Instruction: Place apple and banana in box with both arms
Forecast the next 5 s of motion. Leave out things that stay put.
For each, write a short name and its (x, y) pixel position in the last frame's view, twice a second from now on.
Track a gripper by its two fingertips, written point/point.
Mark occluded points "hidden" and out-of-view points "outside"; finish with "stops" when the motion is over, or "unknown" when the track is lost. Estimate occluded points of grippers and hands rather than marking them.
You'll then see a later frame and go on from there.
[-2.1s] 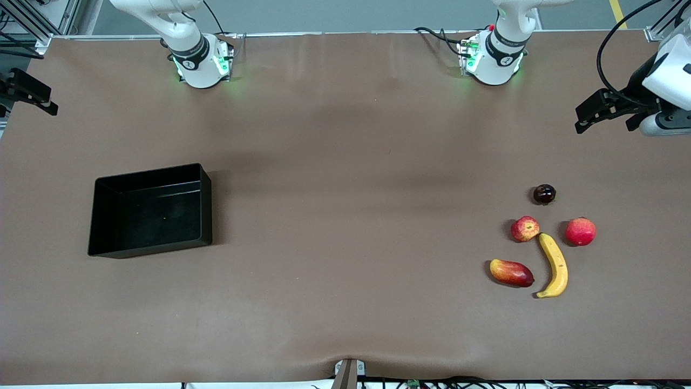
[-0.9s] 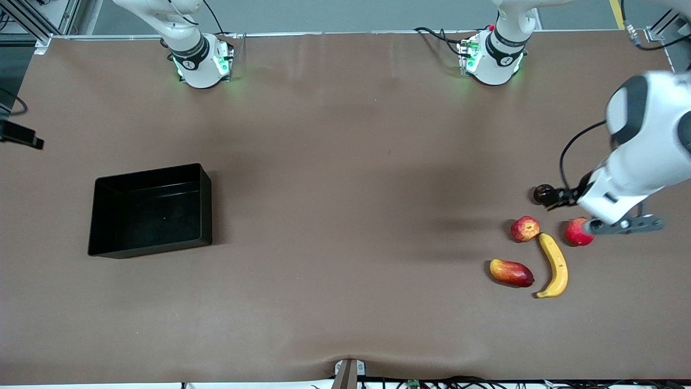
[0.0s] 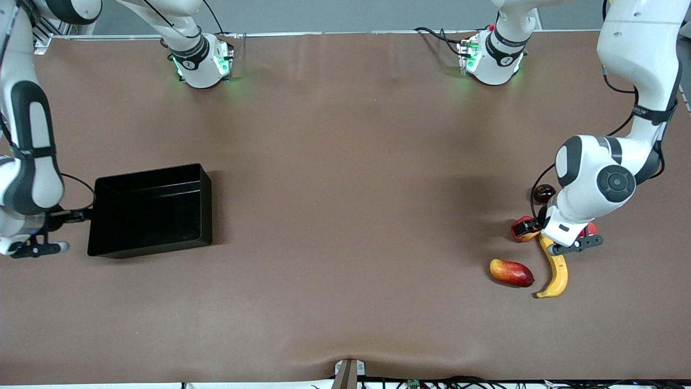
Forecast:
black box: (151, 211) (151, 211) (152, 201) (186, 199) (251, 205) (323, 200) (375, 189) (388, 190) stops
red-yellow apple: (525, 229) (525, 229) (525, 230) (537, 228) (542, 223) (530, 220) (524, 218) (516, 216) (502, 213) (490, 210) hidden
robot's left gripper: (518, 234)/(546, 227) (511, 233)/(538, 226) (515, 233)/(534, 228) (527, 232)/(548, 226) (533, 227)/(556, 220) (520, 224)/(542, 216) (514, 220)/(538, 213) (504, 217)/(528, 211) (492, 215)/(516, 209) (461, 206)/(485, 199) (414, 188)/(436, 181)
robot's right gripper: (71, 218)/(100, 215) (99, 220)/(108, 217) (105, 221)/(106, 220) (130, 213)/(131, 213) (196, 214)/(197, 214) (279, 199)/(280, 199) (327, 182)/(328, 183) (333, 191)/(346, 192) (295, 206)/(325, 212) (218, 213)/(250, 220) (122, 209)/(156, 211)

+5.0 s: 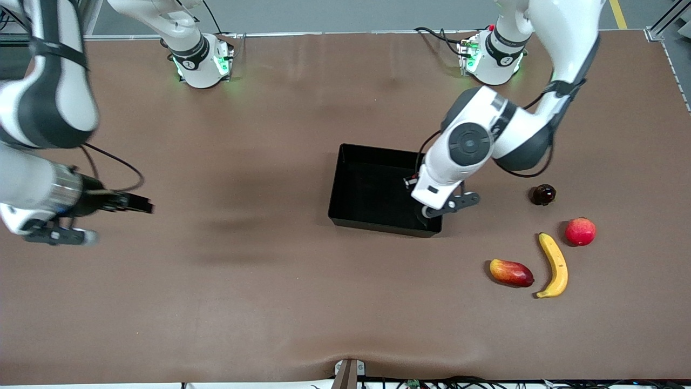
yellow banana: (555, 266) (555, 266) (555, 266) (555, 266) (555, 266) (555, 266) (555, 266) (556, 266) (540, 258) (506, 242) (472, 226)
robot's left gripper: (412, 187)/(434, 180) (401, 178)/(421, 173) (397, 180)/(416, 176) (393, 193)/(422, 186) (464, 228)/(495, 217) (537, 255)/(571, 251) (545, 262)/(577, 263) (548, 268)/(571, 268) (559, 273)/(570, 273) (557, 265)/(569, 265) (487, 232)/(499, 231)
robot's right gripper: (116, 208)/(150, 209) (62, 173)/(100, 172) (4, 134)/(51, 134) (11, 130)/(60, 130) (18, 129)/(64, 129) stops

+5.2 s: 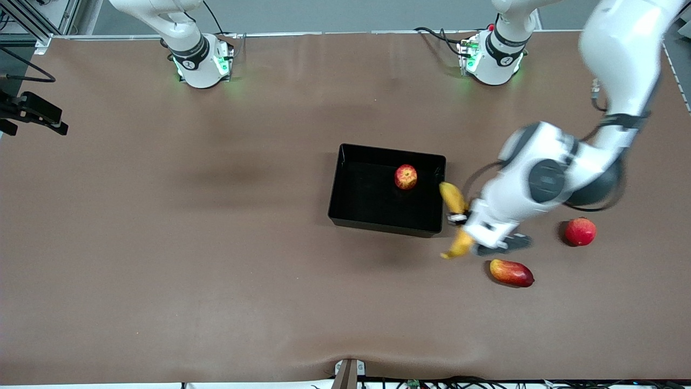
yellow banana: (460, 220) (406, 204) (369, 193) stops
robot's left gripper: (453, 222)/(464, 220) (393, 199)/(404, 196) (369, 195)/(379, 194) (365, 191)/(375, 190) (363, 200)/(379, 198) (414, 227)/(449, 223) (481, 227)/(521, 224) (516, 214)/(559, 208) (534, 197)/(577, 188) (543, 177)/(589, 169) (547, 145)/(593, 141)

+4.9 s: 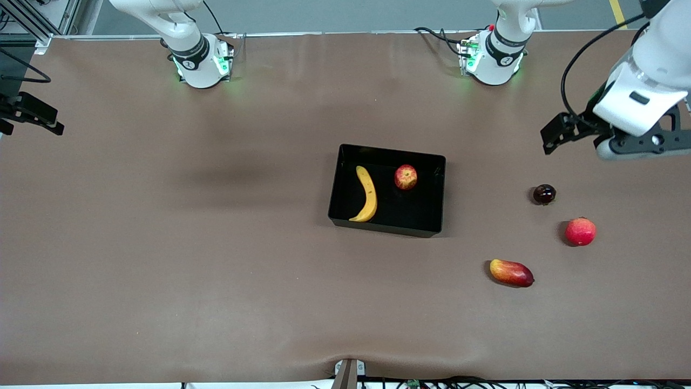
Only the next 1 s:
robot's left gripper: (546, 151)/(593, 147) (540, 129)/(586, 126) (559, 127)/(605, 126)

